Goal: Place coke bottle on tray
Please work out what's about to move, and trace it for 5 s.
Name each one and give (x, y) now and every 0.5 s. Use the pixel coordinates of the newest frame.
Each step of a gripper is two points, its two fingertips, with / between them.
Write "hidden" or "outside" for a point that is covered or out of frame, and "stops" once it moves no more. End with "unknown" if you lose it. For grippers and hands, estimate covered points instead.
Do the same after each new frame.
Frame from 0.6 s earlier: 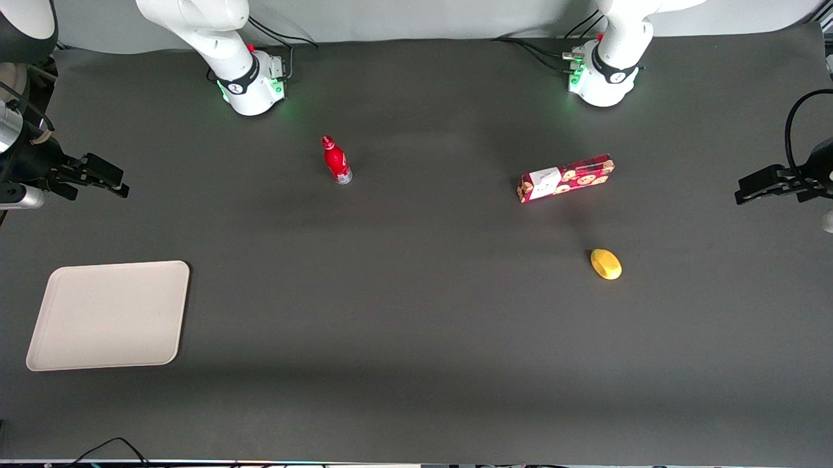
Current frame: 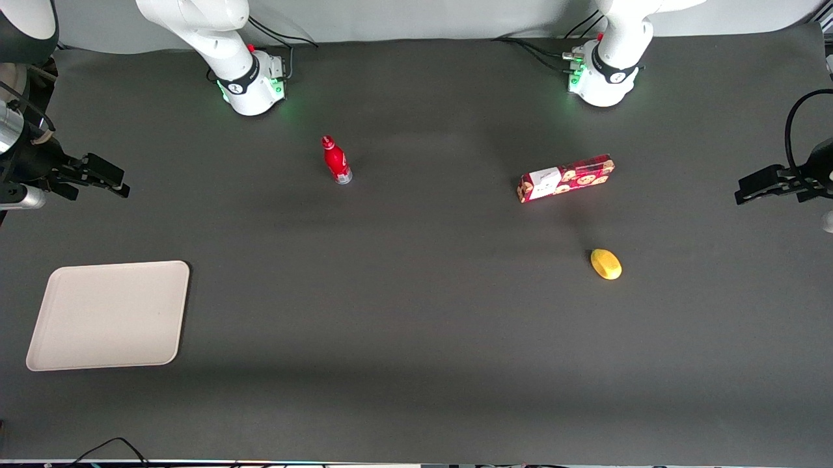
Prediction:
red coke bottle: (337, 161) (337, 161) (337, 161) (337, 161) (337, 161) (337, 161) (337, 161) (336, 162) (322, 171) (249, 204) (128, 244)
gripper: (80, 196)/(127, 194) (108, 193)/(154, 190) (231, 173)/(275, 169) (286, 152)/(325, 150) (300, 150)/(336, 152) (307, 142)/(342, 145) (313, 143)/(343, 145) (324, 145)/(336, 146) (324, 151)/(336, 152) (261, 178)/(274, 180) (103, 227)/(119, 227)

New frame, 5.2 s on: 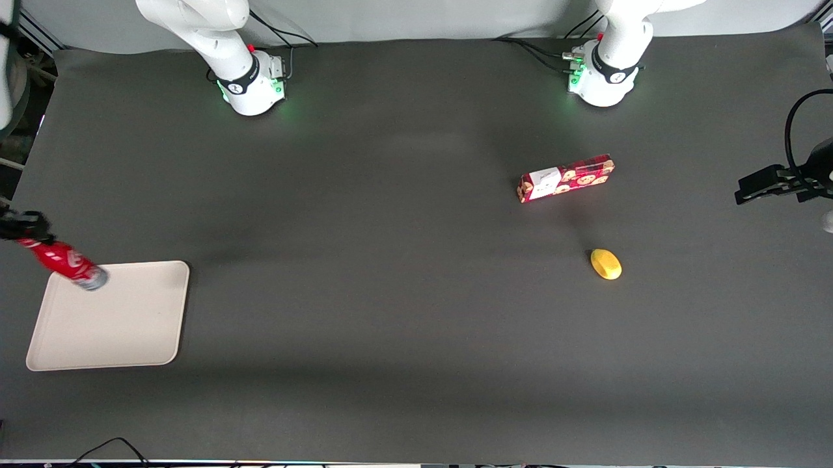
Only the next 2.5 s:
red coke bottle: (66, 263) (24, 285) (27, 305) (39, 307) stops
gripper: (36, 242)/(53, 242) outside outside/(10, 291) (7, 294)/(21, 292) outside/(19, 295) outside

